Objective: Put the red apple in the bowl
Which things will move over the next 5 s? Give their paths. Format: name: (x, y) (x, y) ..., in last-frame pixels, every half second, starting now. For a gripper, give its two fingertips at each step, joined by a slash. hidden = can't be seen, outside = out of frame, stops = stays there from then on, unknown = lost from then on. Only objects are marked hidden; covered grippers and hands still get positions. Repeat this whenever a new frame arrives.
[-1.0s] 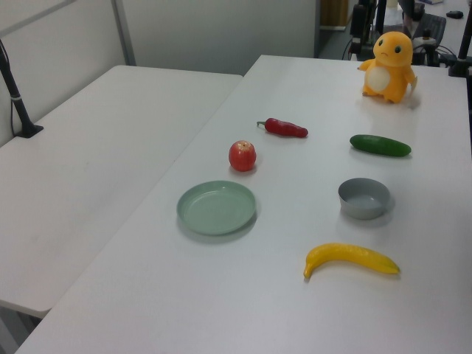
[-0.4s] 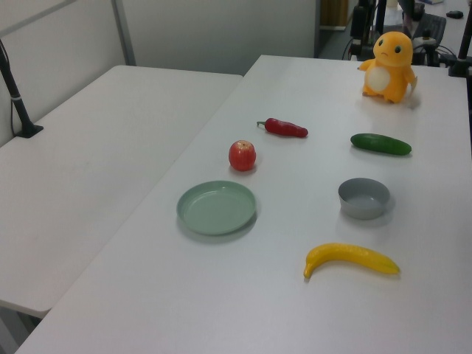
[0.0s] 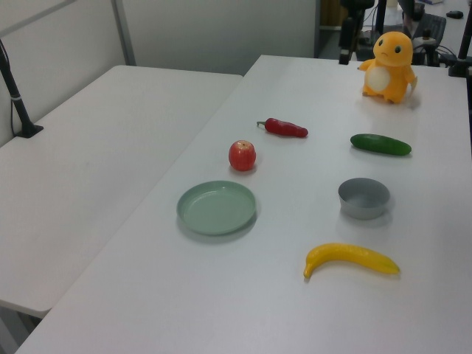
red apple: (243, 156) (243, 156) (243, 156) (243, 156) (243, 156) (242, 155) (241, 154) (242, 155) (243, 141) (262, 104) (312, 85)
gripper: (352, 51)/(344, 64) (315, 66)/(305, 79) (291, 75)/(280, 86) (266, 94)/(254, 106) (255, 114)/(244, 128) (248, 136)/(238, 153) (247, 146)/(238, 165) (246, 151)/(239, 167) (242, 139)/(235, 156) (260, 98)/(250, 113) (313, 74)/(304, 89)

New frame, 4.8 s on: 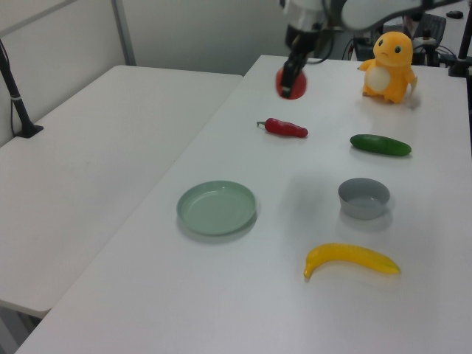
red apple: (291, 83) (354, 93) (373, 133) (370, 170) (362, 187) (362, 192) (363, 194) stops
gripper: (296, 80)/(286, 95) (358, 90)/(352, 106) (379, 129)/(377, 147) (371, 164)/(372, 183) (361, 181)/(362, 201) (361, 180)/(361, 200) (359, 174)/(359, 197) (355, 114)/(350, 135) (369, 46)/(359, 61) (369, 38)/(363, 49) (360, 44)/(356, 56)

